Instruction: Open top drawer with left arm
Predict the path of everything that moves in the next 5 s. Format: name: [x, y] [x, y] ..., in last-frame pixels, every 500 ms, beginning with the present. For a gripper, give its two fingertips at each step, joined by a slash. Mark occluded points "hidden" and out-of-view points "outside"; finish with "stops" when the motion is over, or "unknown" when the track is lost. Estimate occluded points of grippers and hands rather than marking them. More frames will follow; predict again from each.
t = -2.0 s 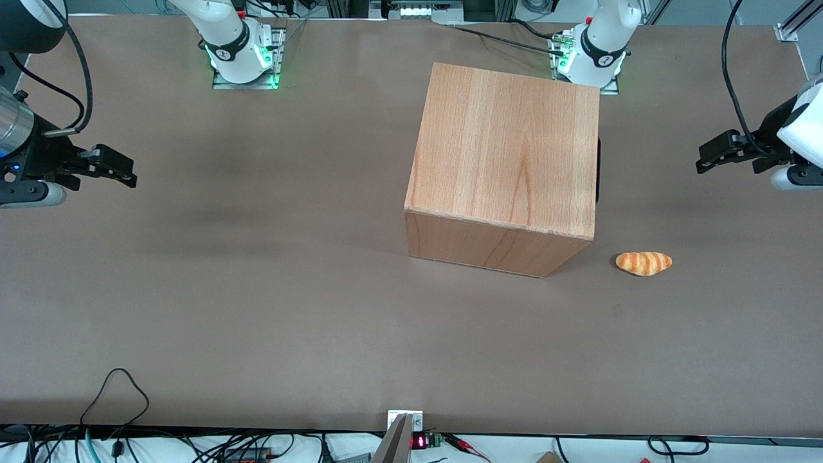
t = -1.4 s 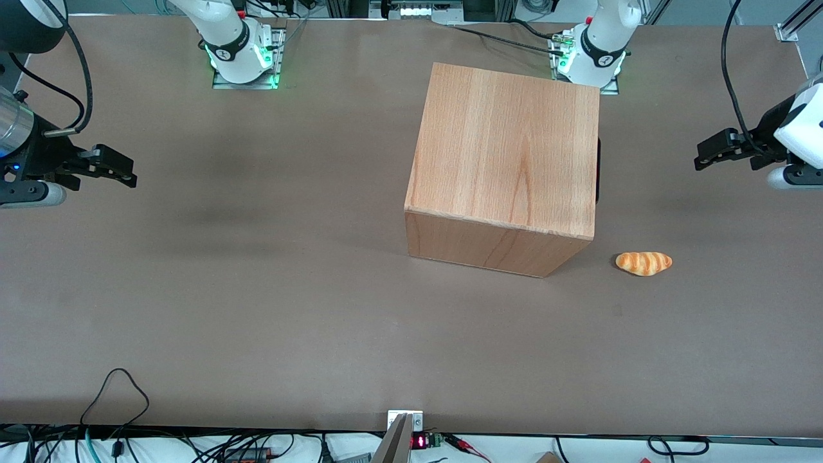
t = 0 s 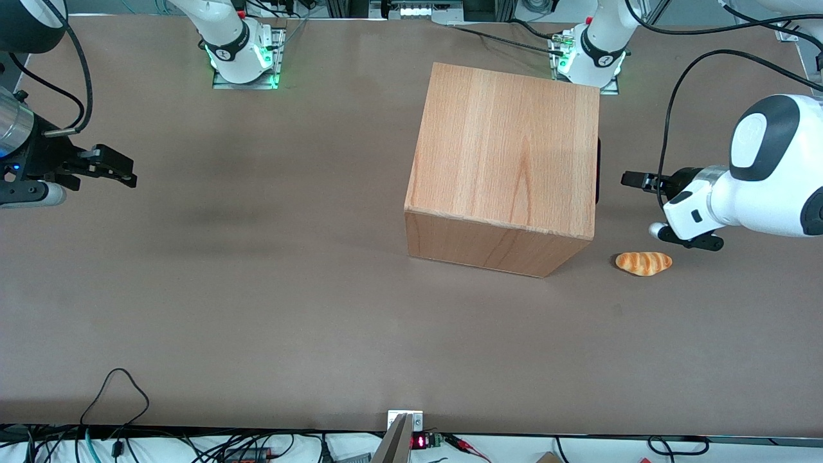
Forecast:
wooden top drawer with black handle: [534, 177] [534, 177] [534, 177] [534, 177] [534, 177] [538, 178] [548, 179] [562, 181] [585, 184] [607, 186] [619, 187]
gripper: [624, 179]/[662, 187] [610, 171]/[645, 180] [600, 173]/[634, 182] [593, 174]/[625, 183] [591, 182]/[622, 191] [591, 186]/[622, 197] [604, 194]/[635, 205] [616, 198]/[647, 210] [640, 203]/[670, 215] [665, 207]/[694, 220] [674, 208]/[702, 222]

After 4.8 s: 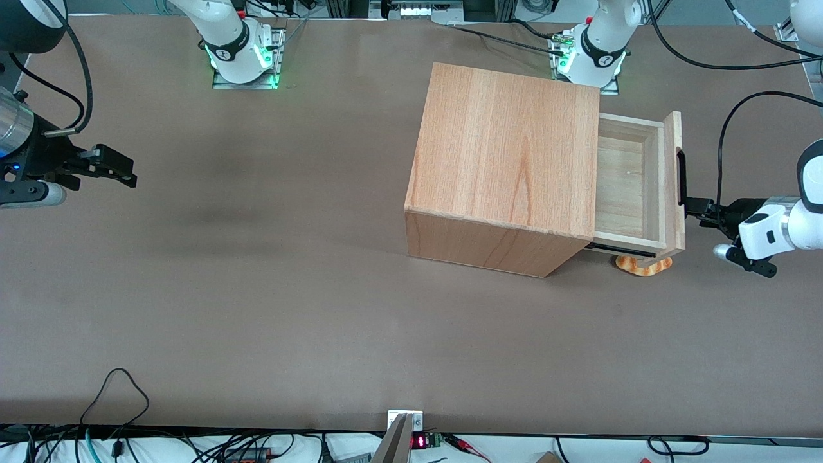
wooden top drawer with black handle: [615, 186] [626, 188] [638, 190] [648, 191] [657, 192] [655, 192] [650, 190] [652, 191] stops
gripper: [671, 208]/[700, 221] [679, 209]/[707, 222] [691, 211]/[720, 223] [706, 215]/[735, 226] [714, 216]/[744, 227] [710, 215]/[738, 226] [703, 212]/[728, 223] [708, 215]/[735, 226] [714, 217]/[740, 230] [715, 218]/[741, 231] [720, 214]/[746, 227]

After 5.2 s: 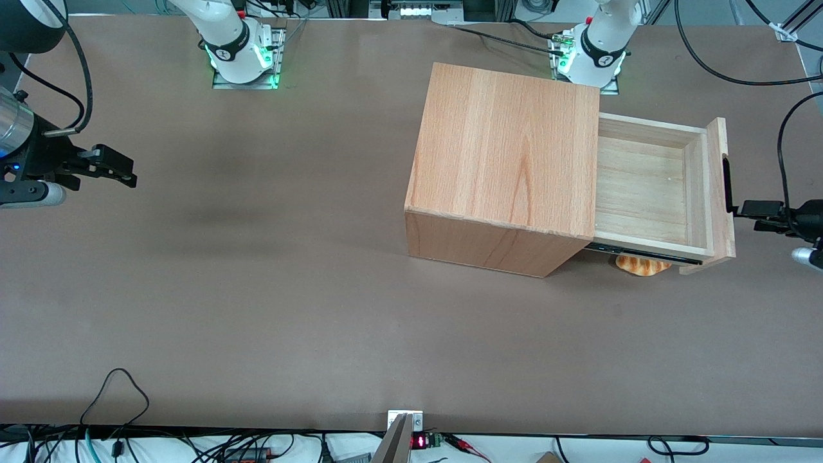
gripper: [727, 212]/[754, 226] [739, 203]/[765, 217] [746, 179]/[777, 191] [721, 158]/[762, 167] [707, 164]/[755, 172] [697, 158]/[745, 159] [695, 158]/[743, 160] [689, 161]/[737, 163] [697, 161]/[745, 163] [706, 166]/[754, 167] [712, 171]/[764, 171]

